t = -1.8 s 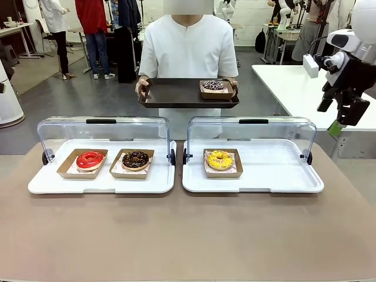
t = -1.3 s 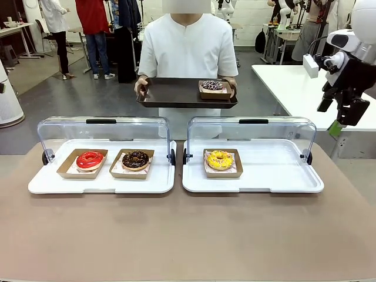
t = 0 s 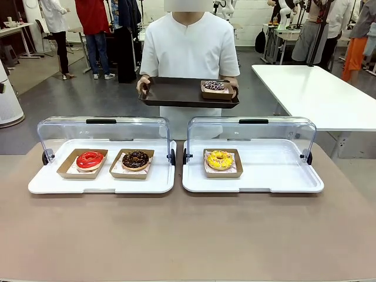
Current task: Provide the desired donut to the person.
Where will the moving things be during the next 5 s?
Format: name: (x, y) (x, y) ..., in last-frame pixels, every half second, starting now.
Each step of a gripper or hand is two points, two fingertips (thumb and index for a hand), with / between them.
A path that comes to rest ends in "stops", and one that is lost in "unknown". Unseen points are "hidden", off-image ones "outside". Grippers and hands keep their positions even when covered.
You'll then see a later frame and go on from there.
hand on the left: (149, 82)/(140, 93) (148, 81)/(139, 93) (94, 62)/(99, 80) (70, 74)/(65, 89) (70, 90)/(66, 106) (69, 95)/(64, 113) (68, 96)/(64, 113) (70, 95)/(67, 113) (73, 94)/(70, 112) stops
robot's left gripper: outside/(4, 90) outside/(4, 90) outside/(4, 90) outside/(4, 90) outside/(4, 90) outside/(4, 90) outside/(6, 83) (17, 130)/(34, 110) (34, 158)/(50, 138) (46, 174)/(62, 154) (46, 173)/(61, 153)

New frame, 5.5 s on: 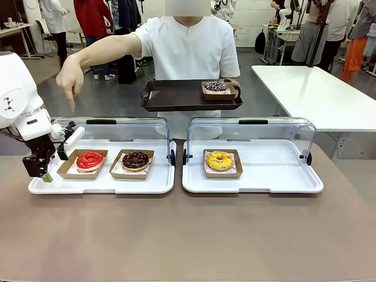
red glazed donut in paper box: (84, 163) (84, 163) (84, 163) (84, 163) (84, 163) (84, 164) (74, 162) (49, 158) (43, 127) (41, 114) (41, 113)
black serving tray: (192, 95) (192, 96) (192, 95) (191, 95) (191, 96) (191, 96) (190, 97) (190, 98) (191, 98) (189, 96) (184, 98)
hand on the left: (76, 93)/(73, 112) (77, 95)/(75, 112) (76, 95)/(74, 113) (76, 95)/(73, 113) (75, 95)/(72, 112) (75, 95)/(71, 112) (91, 92)/(88, 108) (133, 84)/(133, 99) (145, 89)/(139, 98) (147, 87)/(139, 95) (138, 88)/(129, 95)
robot's left gripper: (48, 180)/(64, 160) (54, 184)/(69, 164) (56, 183)/(69, 165) (62, 179)/(64, 175) (64, 177)/(64, 177) (64, 177)/(64, 177) (56, 174)/(57, 174) (19, 166)/(19, 166) (6, 133)/(6, 133) (5, 120)/(5, 120) (5, 120)/(6, 120)

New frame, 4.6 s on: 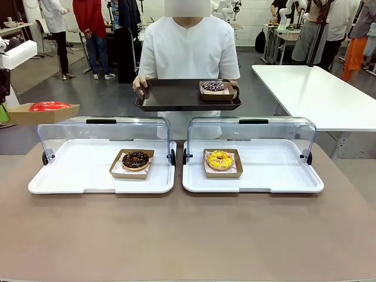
red glazed donut in paper box: (41, 113) (41, 113) (41, 113) (41, 113) (40, 110) (48, 84) (81, 64) (121, 70) (139, 83) (143, 91) (143, 97)
black serving tray: (189, 95) (182, 99) (177, 105) stops
white-drizzled chocolate donut in paper box: (216, 90) (215, 93) (213, 99) stops
hand on the left: (146, 86)/(138, 94) (136, 88)/(126, 96) (128, 93)/(118, 101) (127, 96)/(116, 103) (126, 96)/(116, 104) (127, 95)/(116, 103) (127, 94)/(117, 102) (125, 92)/(117, 102) stops
hand on the right: (233, 83)/(235, 95) (234, 85)/(237, 99) (234, 91)/(237, 104) stops
robot's left gripper: (5, 120)/(5, 120) (5, 120)/(6, 120) (5, 120)/(5, 120) (5, 120)/(5, 120) (5, 120)/(5, 120) outside (52, 59)/(53, 59) (100, 72)/(101, 72) (123, 86)/(123, 86) (126, 99)/(126, 99) (123, 104)/(130, 94)

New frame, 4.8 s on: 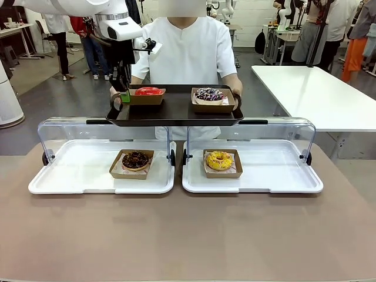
red glazed donut in paper box: (144, 96) (142, 99) (142, 99) (143, 100) (142, 100) (141, 99) (146, 93) (190, 91) (226, 89) (258, 87) (288, 91)
black serving tray: (176, 106) (175, 105) (175, 105) (176, 105) (176, 105) (174, 105) (178, 98) (219, 93) (243, 88) (263, 84) (290, 87)
white-drizzled chocolate donut in paper box: (213, 100) (212, 99) (211, 99) (212, 99) (212, 99) (211, 98) (213, 92) (241, 84) (255, 78) (263, 73) (282, 77)
hand on the left: (124, 93)/(117, 102) (123, 92)/(116, 102) (123, 92)/(116, 101) (122, 91)/(115, 100) (121, 91)/(115, 99) (120, 92)/(114, 99) (123, 86)/(118, 95) (165, 88)/(168, 97) (204, 90)/(211, 98) (244, 91)/(251, 97) (281, 96)/(285, 100)
hand on the right: (234, 92)/(237, 105) (233, 91)/(236, 104) (233, 91)/(236, 104) (233, 90)/(236, 104) (233, 90)/(235, 103) (232, 90)/(234, 103) (231, 85)/(234, 96) (250, 76)/(255, 77) (253, 69)/(261, 68) (253, 66)/(262, 65) (267, 71)/(276, 70)
robot's left gripper: (126, 103)/(128, 99) (124, 104)/(129, 96) (121, 104)/(129, 93) (118, 100)/(128, 88) (57, 86)/(73, 72) (3, 94)/(22, 79) outside outside stops

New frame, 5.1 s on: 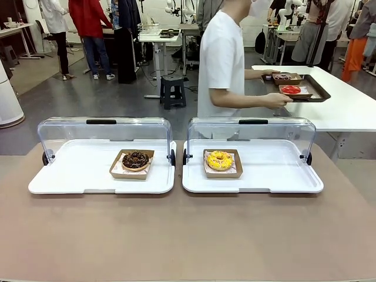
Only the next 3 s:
red glazed donut in paper box: (294, 92) (310, 99) (325, 105) stops
black serving tray: (295, 88) (308, 94) (321, 100) (320, 103) stops
white-drizzled chocolate donut in paper box: (287, 79) (298, 85) (308, 91) (307, 94) stops
hand on the left: (288, 97)/(292, 101) (306, 104)/(308, 110) (325, 110)/(324, 118) (325, 113)/(325, 121) stops
hand on the right: (270, 72)/(280, 72) (281, 78)/(289, 78) (291, 85)/(298, 85) (290, 86)/(297, 88) stops

